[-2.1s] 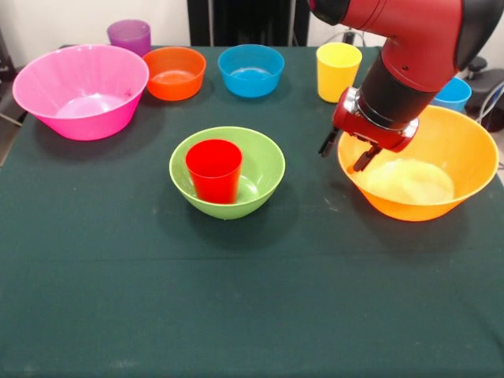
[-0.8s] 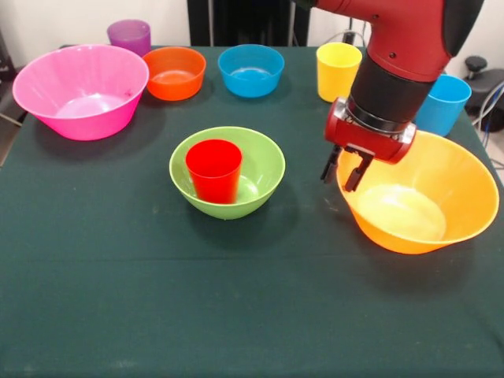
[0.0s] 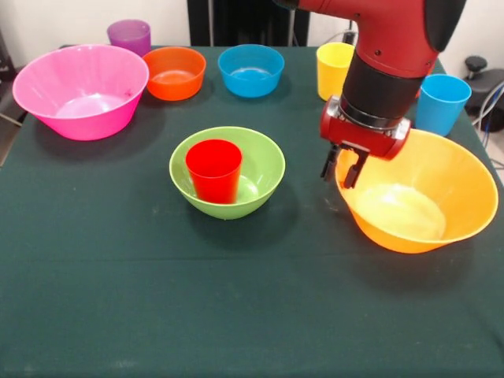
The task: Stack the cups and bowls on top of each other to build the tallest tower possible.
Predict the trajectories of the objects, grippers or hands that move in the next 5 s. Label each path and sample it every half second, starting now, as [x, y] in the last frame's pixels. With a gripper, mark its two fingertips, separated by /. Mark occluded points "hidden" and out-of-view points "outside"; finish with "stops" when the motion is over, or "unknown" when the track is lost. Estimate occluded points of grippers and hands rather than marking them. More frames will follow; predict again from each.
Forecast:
large yellow bowl: [417, 189] [424, 180] [426, 168] [426, 156] [426, 143] [421, 139] [398, 142] [407, 131] [458, 103] [461, 87] [426, 77]
gripper: [345, 185]/[335, 181] [354, 159]/[349, 158] [372, 131]/[372, 131] [373, 120]/[373, 120] [374, 112]/[374, 112] [365, 103]/[365, 103] [340, 104]/[340, 104] [340, 100]/[340, 100] [393, 84]/[393, 84] [401, 64]/[401, 64] [359, 53]/[359, 53]

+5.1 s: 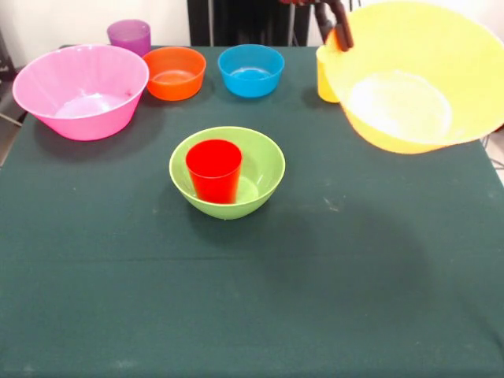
large yellow bowl: [417, 76] [391, 59] [362, 56] [319, 67] [279, 77] [254, 95] [236, 112] [226, 115] [220, 104] [224, 92] [235, 86]
gripper: [349, 49]/[349, 49] [317, 34]/[317, 34] [292, 27]/[292, 27] [252, 39]/[252, 39] [213, 53]/[213, 53] [191, 68]/[191, 68] [176, 89]/[176, 89] [166, 94]/[166, 94] [158, 82]/[158, 82] [162, 69]/[162, 69] [177, 72]/[177, 72]

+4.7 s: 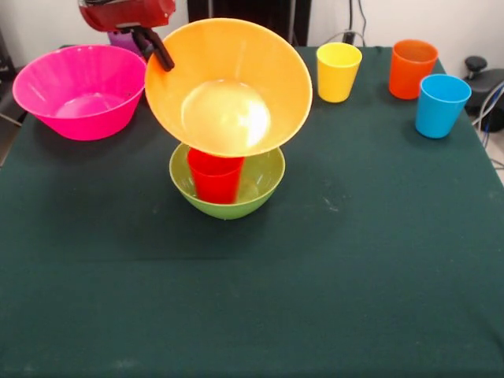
large yellow bowl: [228, 87] [239, 86] [239, 89] [239, 89] [239, 89] [237, 90] [232, 93] [226, 97] stops
red cup: [216, 172] [227, 168] [228, 169] [228, 169] [229, 170] [229, 171] [225, 173] [221, 174] stops
gripper: [167, 69]/[167, 69] [179, 75]/[179, 75] [178, 82]/[178, 82] [178, 81]/[178, 81] [178, 81]/[178, 81] [178, 81]/[178, 81] [170, 84]/[170, 84] [160, 89]/[160, 89] stops

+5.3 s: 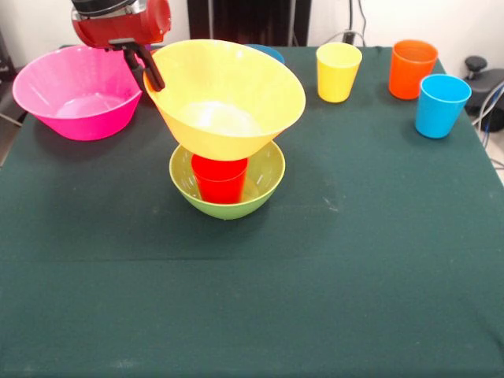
gripper: [160, 90]/[160, 90] [160, 90]/[160, 90] [160, 90]/[160, 90] [165, 90]/[155, 90] [173, 89]/[146, 91] [173, 90]/[145, 92] [174, 90]/[147, 92] [209, 94]/[180, 97] [264, 101]/[233, 106] [263, 116]/[234, 120] [254, 125]/[226, 127]

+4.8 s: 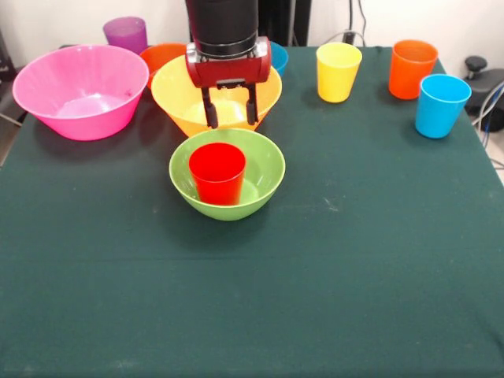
large yellow bowl: [217, 95] [217, 93] [219, 89] [218, 84] [216, 83] [214, 84] [213, 89] stops
red cup: [217, 174] [212, 171] [200, 163] [207, 163] [210, 165] stops
green bowl: [227, 174] [225, 172] [221, 166] stops
gripper: [255, 122]/[226, 124] [264, 131]/[236, 134] [273, 128]/[246, 130] [269, 105]/[242, 106] [260, 96]/[232, 95] [254, 95]/[227, 93] [256, 92]/[227, 90] [259, 94]/[231, 93] [270, 96]/[243, 95] [308, 92]/[280, 92] [311, 94]/[284, 93]

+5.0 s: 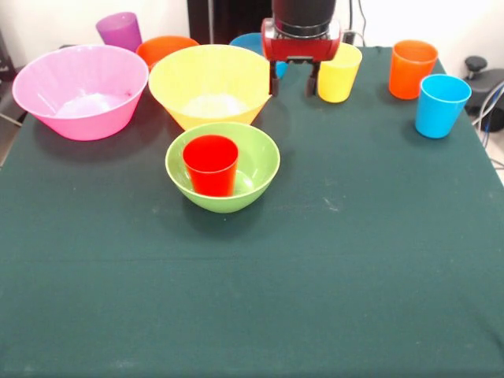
gripper: [312, 93]/[285, 93] [299, 98]/[273, 97] [297, 98]/[271, 97] [293, 98]/[267, 97] [275, 96]/[248, 94] [273, 96]/[246, 93] [275, 97]/[248, 95] [279, 101]/[254, 99] stops

